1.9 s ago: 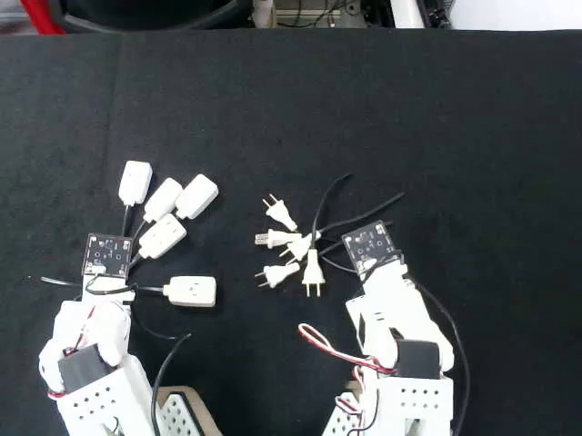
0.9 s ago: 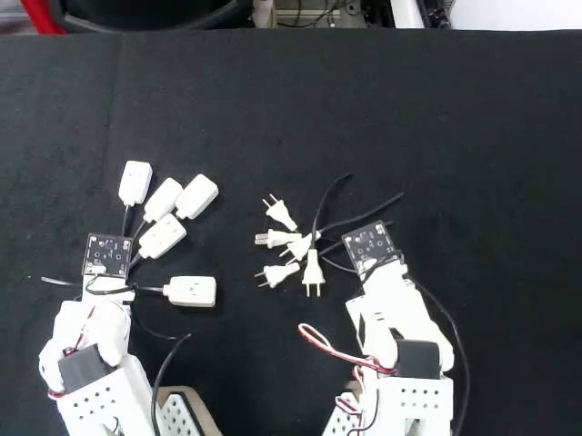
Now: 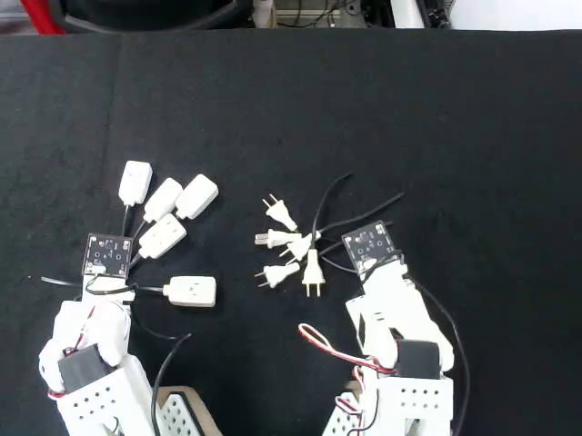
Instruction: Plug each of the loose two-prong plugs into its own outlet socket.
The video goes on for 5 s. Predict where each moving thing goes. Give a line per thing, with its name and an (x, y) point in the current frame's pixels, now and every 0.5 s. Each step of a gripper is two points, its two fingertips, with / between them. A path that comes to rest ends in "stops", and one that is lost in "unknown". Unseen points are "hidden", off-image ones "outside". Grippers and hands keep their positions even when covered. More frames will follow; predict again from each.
right gripper: (361, 269)/(368, 266) (361, 269)/(368, 266) (361, 269)/(368, 266) (361, 269)/(368, 266) (353, 266)/(361, 264) (334, 262)/(352, 261) (311, 263)/(332, 262) (299, 263)/(319, 263) (294, 261)/(317, 260) (297, 266)/(319, 265) (296, 270)/(316, 269)

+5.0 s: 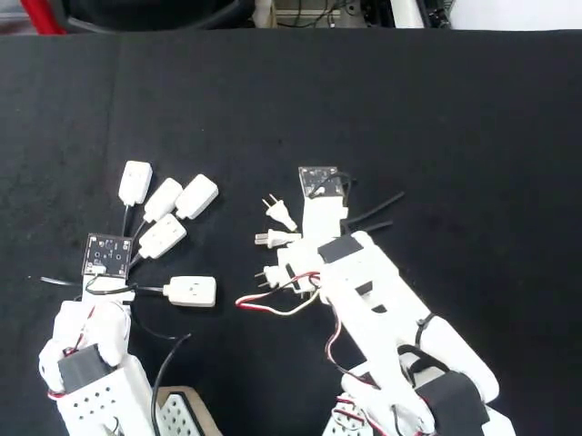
white two-prong plug: (307, 275) (299, 277) (297, 278) (293, 278) (291, 281) (276, 244) (254, 205) (227, 217) (228, 235) (228, 245) hidden
left gripper: (111, 272)/(118, 273) (111, 272)/(118, 273) (111, 272)/(118, 273) (111, 272)/(118, 273) (111, 272)/(118, 273) (119, 262)/(126, 263) (140, 244)/(147, 246) (201, 213)/(206, 215) (192, 209)/(197, 210) (184, 204)/(193, 208) (179, 198)/(195, 209)
right gripper: (296, 270)/(316, 269) (295, 271)/(308, 271) (293, 271)/(306, 271) (288, 271)/(301, 270) (285, 272)/(298, 271) (268, 244)/(281, 240) (244, 214)/(259, 207) (219, 222)/(236, 213) (219, 239)/(233, 230) (235, 246)/(249, 237) (278, 235)/(291, 231)

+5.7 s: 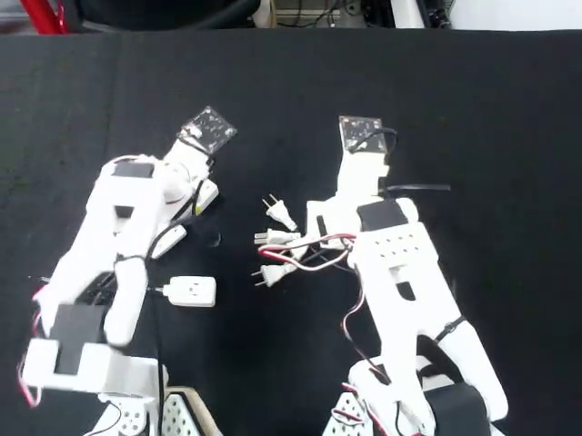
white outlet socket: (196, 197) (190, 197) (192, 212) (211, 250) (213, 248) (214, 247) (215, 246) (215, 247) (215, 247) (215, 248) (221, 240)
white outlet socket: (162, 237) (162, 237) (165, 245) (177, 279) stops
left gripper: (171, 189)/(198, 211) (178, 189)/(198, 206) (179, 203)/(198, 221) (185, 242)/(203, 262) (154, 256)/(174, 269) (124, 269)/(145, 276) (106, 277)/(128, 282) (109, 279)/(130, 284) stops
right gripper: (338, 221)/(350, 223) (344, 218)/(356, 220) (344, 218)/(356, 220) (339, 220)/(351, 222) (300, 228)/(312, 227) (262, 236)/(273, 232) (239, 239)/(250, 234) (238, 235)/(249, 230) (237, 236)/(248, 231) (236, 239)/(247, 233) (242, 232)/(253, 226)

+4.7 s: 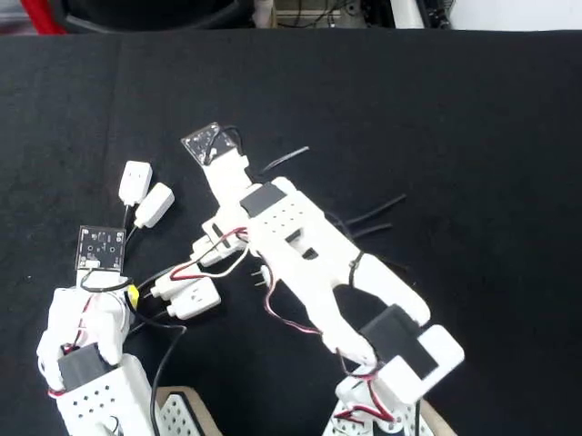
white two-prong plug: hidden hidden hidden hidden (283, 211) (284, 211) (284, 211) (283, 210) (290, 208) (301, 206) (311, 205)
white outlet socket: (215, 248) (225, 235) (236, 223) (250, 200) (255, 184) (254, 183) (254, 182) (260, 181) (317, 180) (405, 178) (465, 181)
right gripper: (236, 240)/(246, 233) (246, 228)/(257, 221) (257, 215)/(267, 209) (271, 193)/(281, 186) (277, 177)/(288, 171) (276, 176)/(286, 170) (276, 175)/(286, 168) (282, 174)/(292, 168) (339, 175)/(350, 170) (429, 177)/(440, 174) (485, 183)/(496, 181)

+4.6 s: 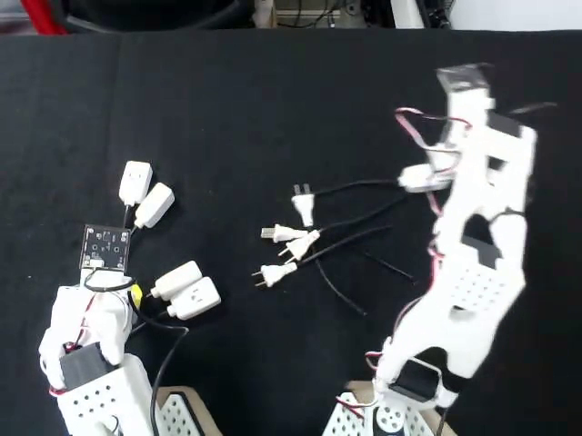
white two-prong plug: (304, 205) (312, 205) (321, 205) (326, 204) (326, 204) (326, 204) (326, 204) (311, 199) (307, 193) hidden hidden
white outlet socket: (423, 178) (475, 182) (527, 186) (559, 192) stops
right gripper: (447, 177)/(458, 174) (495, 184)/(506, 183) (544, 191)/(553, 191) (549, 186)/(564, 193) (443, 182)/(468, 185) (306, 201)/(330, 196) (306, 208)/(330, 203) (304, 202)/(317, 199) (298, 197)/(311, 194) (290, 196)/(302, 192) (296, 194)/(309, 191)

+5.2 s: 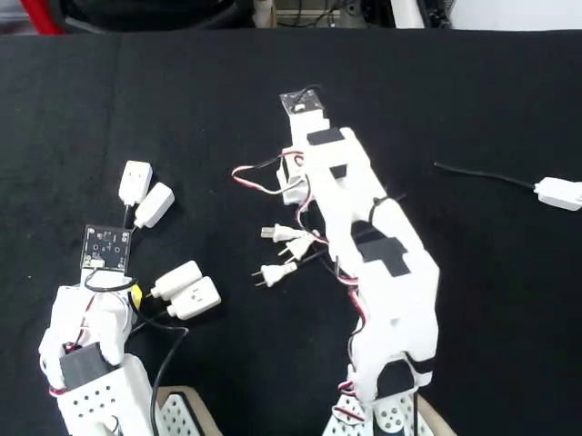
white two-prong plug: (284, 233) hidden hidden hidden hidden (277, 270) stops
white two-prong plug: (300, 246) hidden hidden hidden hidden (314, 272) stops
white two-prong plug: (276, 273) (270, 289) (265, 305) (259, 321) stops
right gripper: (298, 193)/(311, 190) (289, 228)/(297, 222) (280, 263)/(283, 253) (271, 298)/(269, 285) (278, 260)/(283, 257) (286, 222)/(296, 229) (287, 221)/(298, 233) (289, 221)/(299, 233) (288, 229)/(301, 238) (287, 234)/(303, 240) (287, 227)/(303, 237)

